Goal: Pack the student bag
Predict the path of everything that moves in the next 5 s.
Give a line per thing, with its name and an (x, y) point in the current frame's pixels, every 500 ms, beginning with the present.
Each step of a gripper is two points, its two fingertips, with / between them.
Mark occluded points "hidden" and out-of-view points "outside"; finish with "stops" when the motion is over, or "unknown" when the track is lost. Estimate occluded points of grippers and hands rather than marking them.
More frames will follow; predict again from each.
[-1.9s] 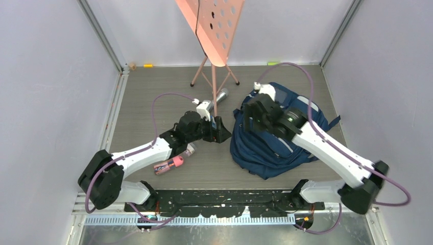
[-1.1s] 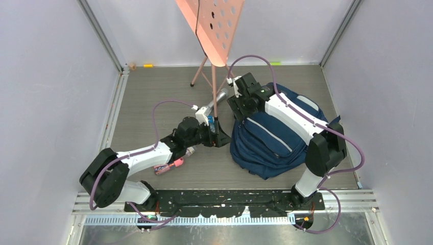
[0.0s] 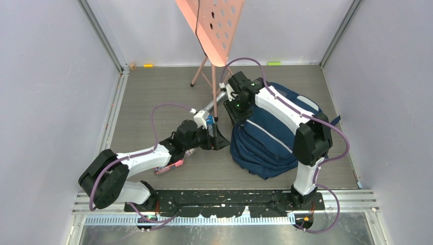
robot's left gripper: (218, 141)/(229, 142) (217, 142)/(228, 143) (217, 142)/(228, 143) (217, 142)/(229, 143) (233, 140)/(242, 139) (235, 141)/(241, 139) (236, 141)/(240, 140) (230, 144)/(237, 143) (238, 141)/(239, 141) (234, 135)/(234, 135) (234, 126)/(234, 126)
robot's right gripper: (233, 126)/(240, 122) (236, 128)/(241, 124) (236, 128)/(241, 124) (239, 125)/(239, 125) (242, 132)/(242, 132) (242, 132)/(243, 132) (242, 132)/(242, 132) (242, 132)/(242, 132) (242, 132)/(242, 132) (241, 135)/(241, 135) (242, 130)/(242, 130)

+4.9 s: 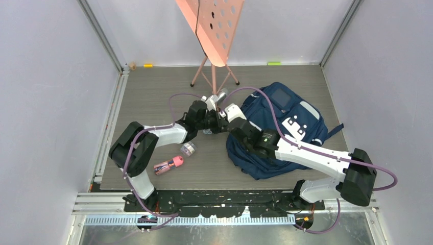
navy blue backpack: (277, 131) (278, 132) (278, 133) (278, 133) (279, 133) (277, 133) (271, 132) (268, 131) stops
robot's left gripper: (234, 127)/(234, 127) (230, 118)/(234, 116) (232, 116)/(236, 117) (240, 127)/(243, 127) (244, 130)/(244, 130) (238, 123)/(239, 123) (233, 119)/(234, 119) (230, 109)/(230, 109) (230, 109)/(231, 109) (216, 101)/(224, 105) (224, 123)/(231, 132)
robot's right gripper: (242, 130)/(242, 130) (240, 133)/(240, 133) (242, 131)/(242, 131) (245, 129)/(245, 128) (245, 132)/(245, 132) (242, 131)/(242, 131) (234, 129)/(234, 129) (223, 136)/(224, 135) (230, 130)/(240, 122) (236, 137)/(250, 128) (245, 136)/(254, 132)

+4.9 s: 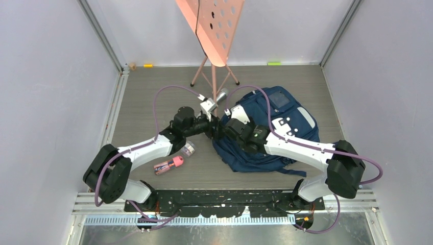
robot's left gripper: (222, 122)/(230, 130) (225, 123)/(232, 131) (228, 120)/(236, 129) (230, 115)/(237, 123) (235, 118)/(236, 119) (235, 125)/(235, 126) (238, 136)/(239, 136) (242, 144)/(243, 144) (243, 148)/(244, 148) stops
robot's right gripper: (245, 137)/(254, 132) (248, 133)/(254, 131) (249, 133)/(255, 131) (250, 132)/(255, 130) (252, 132)/(254, 131) (253, 134)/(254, 134) (252, 139)/(253, 139) (246, 141)/(260, 136) (264, 134)/(285, 133) (285, 138)/(302, 145) (284, 145)/(288, 147)

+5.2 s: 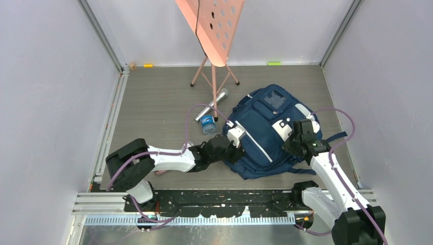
navy blue backpack: (272, 133) (269, 132) (269, 132) (269, 133) (269, 131) (274, 124) (276, 119) (278, 115) stops
robot's left gripper: (244, 153)/(244, 154) (256, 166)/(256, 167) (268, 172)/(269, 172) (273, 167)/(273, 168) (251, 152)/(265, 156) (245, 136)/(257, 138) (246, 105)/(257, 108) (235, 105)/(249, 109) (210, 115)/(225, 117) (211, 120)/(225, 122) (223, 121)/(235, 121)
robot's right gripper: (283, 147)/(283, 148) (284, 147)/(284, 147) (287, 145)/(287, 145) (287, 143)/(287, 143) (287, 139)/(287, 139) (291, 133)/(291, 133) (281, 126)/(282, 127) (275, 124)/(289, 128) (283, 139)/(290, 142) (282, 140)/(284, 141) (281, 141)/(281, 141)

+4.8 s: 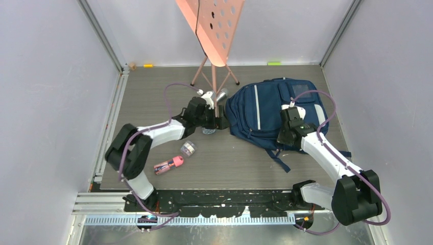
navy blue backpack: (278, 115) (278, 115) (278, 115) (278, 117) (280, 122) (281, 125) (279, 127) (279, 127) (281, 127) (288, 127) (288, 128)
robot's left gripper: (218, 123)/(231, 124) (228, 118)/(239, 117) (235, 118)/(236, 118) (237, 125)/(238, 125) (242, 134)/(243, 134) (243, 142)/(244, 143) (241, 143)/(243, 143) (239, 143)/(240, 143) (236, 143)/(237, 143) (231, 118)/(243, 120) (237, 111)/(248, 114)
robot's right gripper: (282, 141)/(282, 141) (279, 142)/(279, 142) (265, 142)/(265, 142) (252, 143)/(253, 143) (242, 132)/(242, 132) (239, 122)/(239, 122) (240, 108)/(240, 108) (243, 102)/(243, 102) (245, 98)/(245, 98) (258, 91)/(258, 91) (257, 94)/(257, 94)

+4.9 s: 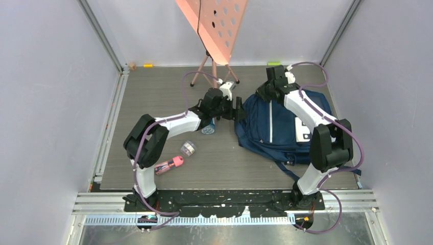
navy blue backpack: (288, 128) (289, 129) (290, 133) (287, 137) (283, 136) (281, 135) (281, 135) stops
robot's left gripper: (235, 111)/(247, 115) (246, 111)/(247, 112) (244, 135)/(245, 135) (239, 138)/(239, 138) (236, 136)/(236, 136) (233, 131)/(233, 131) (233, 132)/(233, 132) (233, 130)/(233, 130) (229, 126)/(231, 127) (196, 121)/(214, 122) (197, 128)/(214, 127)
robot's right gripper: (257, 93)/(257, 93) (258, 97)/(258, 97) (260, 104)/(260, 105) (270, 101)/(270, 101) (272, 86)/(285, 98) (243, 115)/(263, 113) (247, 138)/(265, 132) (259, 136)/(260, 136) (270, 124)/(271, 124) (271, 121)/(271, 121) (270, 120)/(271, 121)

